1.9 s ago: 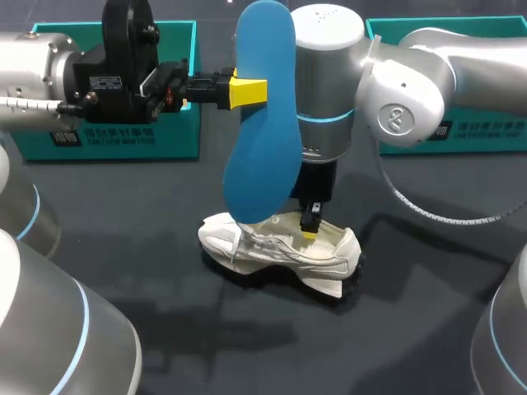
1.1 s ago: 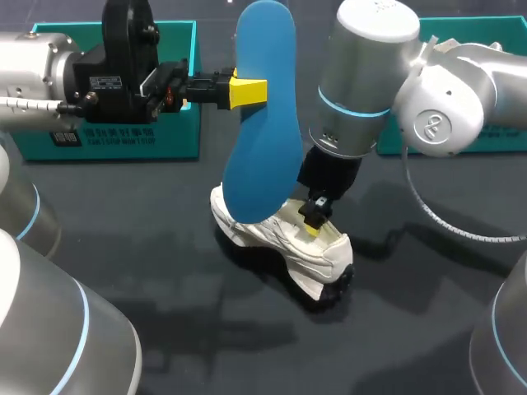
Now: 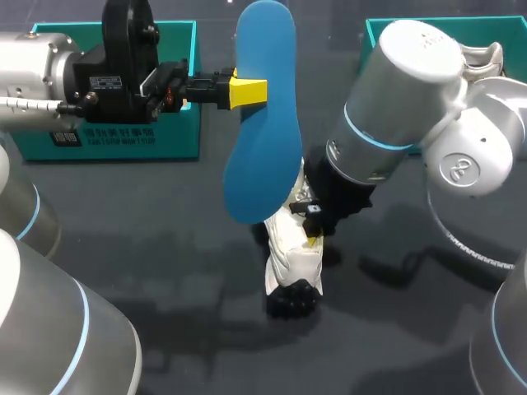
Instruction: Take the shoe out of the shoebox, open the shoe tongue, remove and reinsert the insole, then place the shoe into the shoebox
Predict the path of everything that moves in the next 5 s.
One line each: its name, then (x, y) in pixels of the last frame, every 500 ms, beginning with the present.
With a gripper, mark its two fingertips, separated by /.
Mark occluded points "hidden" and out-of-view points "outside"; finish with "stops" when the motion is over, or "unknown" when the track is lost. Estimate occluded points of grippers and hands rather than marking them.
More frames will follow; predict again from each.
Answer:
white sneaker: (291, 234) (291, 247) stops
black and blue insole: (264, 117) (264, 117) (264, 117) (264, 117) (264, 117) (264, 117) (264, 117) (261, 108) (256, 98) (251, 87) (243, 88)
robot's left gripper: (267, 88)/(267, 89) (267, 88)/(267, 89) (267, 88)/(267, 89) (267, 88)/(267, 89) (267, 88)/(267, 89) (267, 88)/(267, 89) (267, 88)/(267, 89) (267, 88)/(267, 89) (256, 82)/(256, 84) (252, 80)/(252, 83) (245, 90)/(244, 93)
robot's right gripper: (308, 242)/(310, 242) (310, 255)/(311, 255) (309, 255)/(311, 254) (307, 260)/(309, 260) (289, 260)/(307, 259) (306, 246)/(338, 246) (304, 225)/(332, 230) (316, 216)/(339, 223) (322, 190)/(338, 204) (332, 178)/(342, 196) (343, 138)/(344, 164)

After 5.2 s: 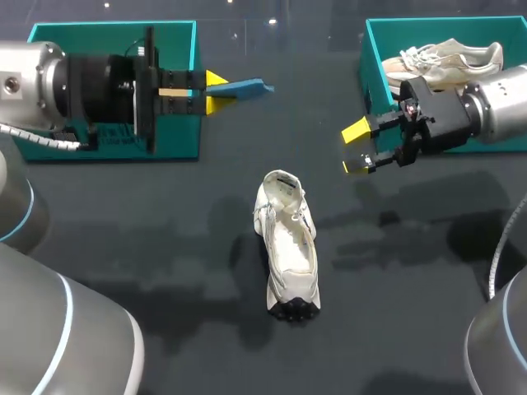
black and blue insole: (240, 89) (240, 105) (240, 117) (239, 128) (246, 137) (257, 145) (262, 146) (266, 144) (270, 141) stops
robot's left gripper: (238, 94)/(238, 98) (240, 117)/(240, 119) (242, 144)/(242, 146) (242, 152)/(242, 154) (250, 161)/(249, 163) (261, 168)/(261, 169) (270, 170)/(270, 172) (278, 168)/(277, 170) (279, 167)/(278, 168) stops
robot's right gripper: (343, 140)/(343, 166) (336, 129)/(331, 160) (322, 121)/(317, 157) (320, 115)/(314, 149) (303, 117)/(301, 150) (290, 120)/(291, 152) (276, 128)/(278, 152) (270, 133)/(272, 147) (268, 134)/(269, 144) (267, 134)/(267, 141) (268, 138)/(268, 140)

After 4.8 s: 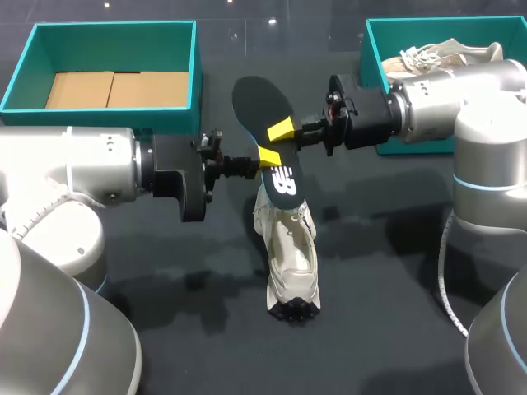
black and blue insole: (269, 141) (269, 137) (273, 150) (273, 157) (273, 161) stops
robot's left gripper: (279, 162)/(278, 163) (280, 164)/(279, 167) (248, 146)/(236, 175) (205, 133)/(180, 163) (215, 97)/(179, 129) (240, 66)/(192, 94) (274, 65)/(221, 84) (292, 80)/(236, 85) (288, 79)/(232, 83) (249, 82)/(193, 100) (222, 109)/(169, 137)
robot's right gripper: (268, 136)/(268, 142) (268, 139)/(268, 141) (270, 150)/(270, 151) (270, 162)/(270, 164) stops

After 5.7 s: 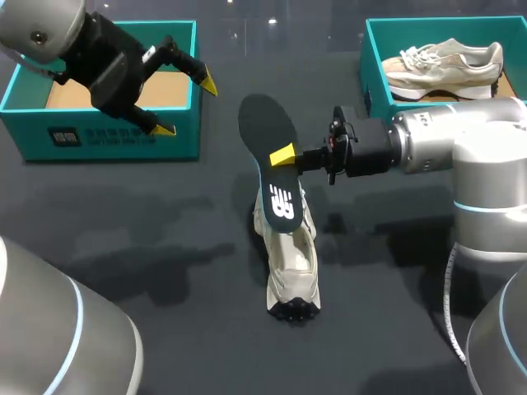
black and blue insole: (273, 161) (273, 161) (273, 161) (267, 160) (258, 170) (251, 175) (249, 175) (249, 175) (247, 175) stops
robot's left gripper: (213, 94)/(176, 130) (207, 104)/(180, 142) (206, 103)/(187, 142) (215, 109)/(202, 149) (232, 125)/(222, 164) (240, 138)/(235, 166) (247, 147)/(245, 164) (251, 150)/(249, 164) (251, 153)/(250, 162) stops
robot's right gripper: (270, 162)/(270, 163) (270, 162)/(270, 163) (270, 162)/(270, 164) (264, 160)/(264, 162) (251, 173)/(251, 175) (248, 174)/(248, 176) (247, 173)/(247, 175) (247, 174)/(247, 176) (245, 174)/(245, 176) stops

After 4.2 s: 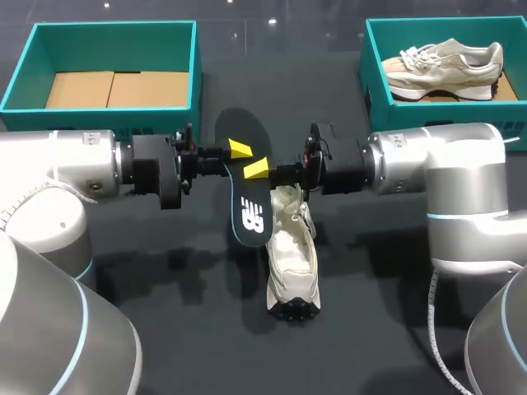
black and blue insole: (245, 175) (245, 175) (245, 177) (242, 182) (229, 196) (225, 211) (224, 211) (228, 218) (229, 228) (233, 242) (238, 255)
robot's left gripper: (250, 154)/(249, 160) (250, 155)/(249, 160) (252, 157)/(251, 159) (249, 160)/(249, 163) (233, 173)/(232, 175) (232, 189)/(231, 192) (232, 189)/(231, 192) (238, 200)/(237, 203) (235, 207)/(234, 209) (247, 233)/(247, 236) (251, 238)/(250, 241)
robot's right gripper: (244, 174)/(244, 176) (243, 174)/(243, 176) (243, 174)/(243, 176) (269, 163)/(265, 185) (300, 158)/(293, 186) (307, 174)/(300, 190) (312, 182)/(310, 185) (326, 209)/(323, 196) (331, 216)/(333, 197) (354, 259)/(347, 223) (352, 273)/(344, 233)

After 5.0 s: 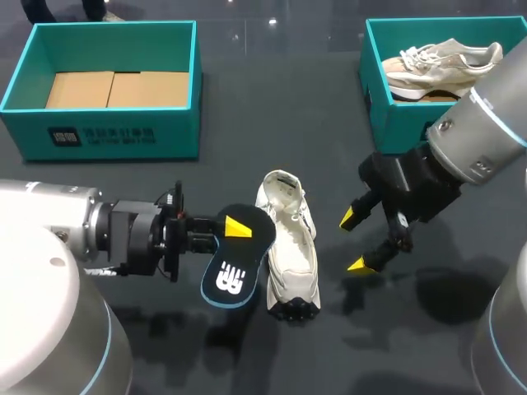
black and blue insole: (238, 255) (257, 268) (265, 267) (271, 273) (276, 267) (282, 256) (288, 255) (294, 256) (297, 254) (297, 251) (297, 249)
robot's left gripper: (251, 238)/(250, 241) (265, 254)/(265, 257) (273, 253)/(273, 256) (281, 260)/(281, 263) (286, 261)/(285, 264) (294, 252)/(294, 256) (299, 261)/(299, 264) (303, 259)/(303, 262) (310, 257)/(310, 260) stops
robot's right gripper: (352, 273)/(344, 233) (334, 276)/(328, 235) (330, 280)/(327, 240) stops

